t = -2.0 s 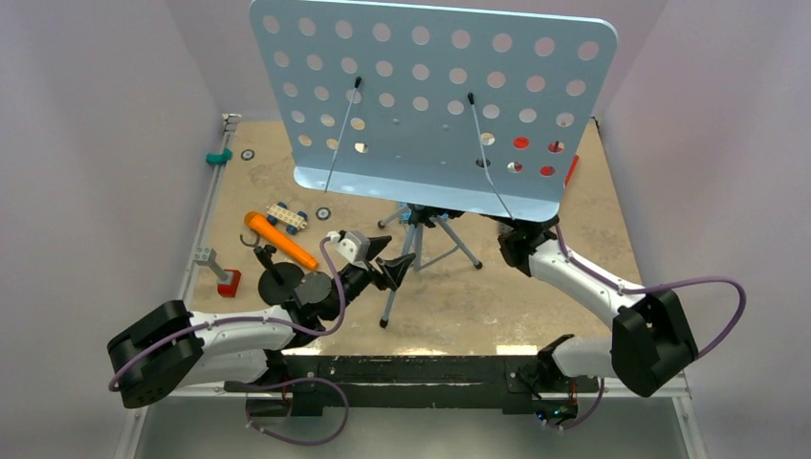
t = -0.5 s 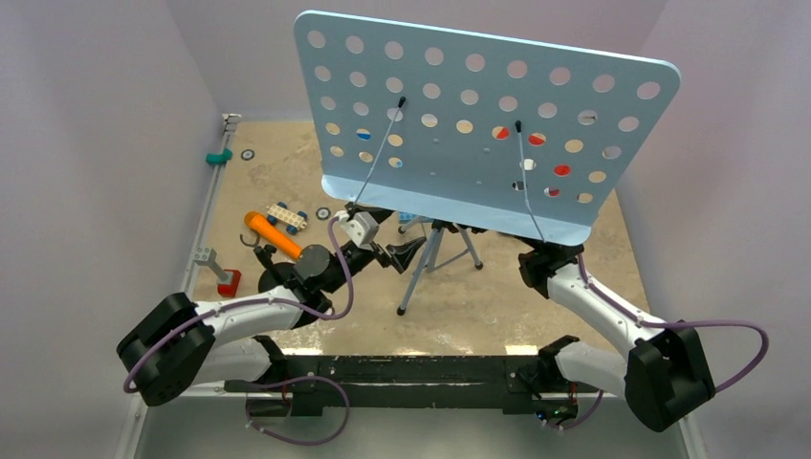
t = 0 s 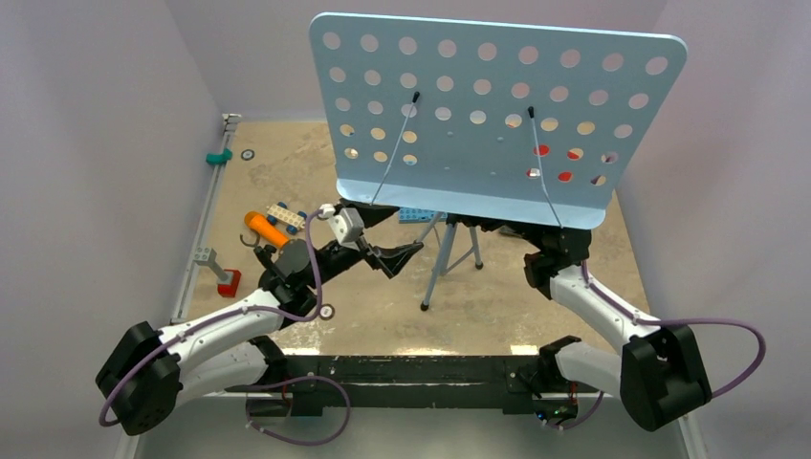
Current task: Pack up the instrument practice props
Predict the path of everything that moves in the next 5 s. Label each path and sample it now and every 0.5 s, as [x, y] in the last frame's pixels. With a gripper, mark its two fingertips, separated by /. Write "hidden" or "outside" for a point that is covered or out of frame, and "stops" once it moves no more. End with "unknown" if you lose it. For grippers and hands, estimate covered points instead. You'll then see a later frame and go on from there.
light blue perforated music stand: [487, 147] [491, 148] [494, 147] [504, 142] [512, 138] [511, 139] [509, 140] [502, 141] [480, 144] [459, 137] [446, 134]
robot's left gripper: [400, 208]/[422, 242] [428, 225]/[443, 257] [448, 210]/[460, 244] [458, 212]/[465, 243] [464, 210]/[469, 239] [461, 212]/[468, 244] [457, 219]/[461, 250] [469, 227]/[469, 242] [459, 231]/[462, 249] [434, 261]/[437, 276] [414, 264]/[420, 277]
robot's right gripper: [444, 192]/[446, 186] [447, 193]/[449, 187] [449, 193]/[452, 187] [454, 195]/[456, 189] [455, 190]/[459, 185] [455, 193]/[458, 187] [454, 195]/[457, 189] [453, 194]/[456, 188] [442, 206]/[444, 198] [425, 209]/[426, 204] [413, 203]/[412, 200]

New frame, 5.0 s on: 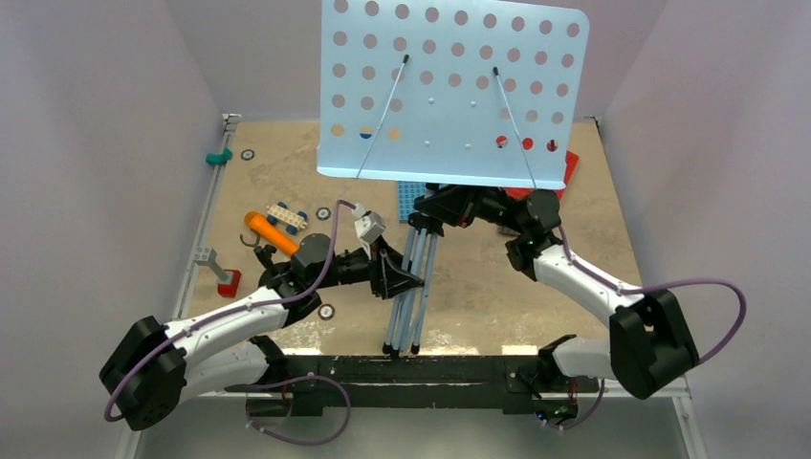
light blue perforated music stand: [446, 133] [434, 143] [428, 154] [430, 168] [430, 181] [430, 193] stops
robot's left gripper: [418, 265]/[423, 278] [412, 265]/[420, 275] [413, 259]/[422, 265] [413, 249]/[425, 254] [412, 241]/[415, 242] [409, 234]/[409, 234] [402, 228]/[411, 230] [386, 225]/[407, 230] [364, 223]/[391, 227] [334, 213]/[370, 212] [317, 219]/[354, 208]
robot's right gripper: [415, 204]/[415, 201] [407, 204]/[407, 203] [407, 197]/[408, 198] [414, 195]/[416, 197] [417, 212]/[419, 215] [414, 213]/[418, 219] [423, 215]/[432, 228] [441, 230]/[454, 238] [460, 239]/[478, 238] [473, 243]/[495, 237] [479, 226]/[506, 226]

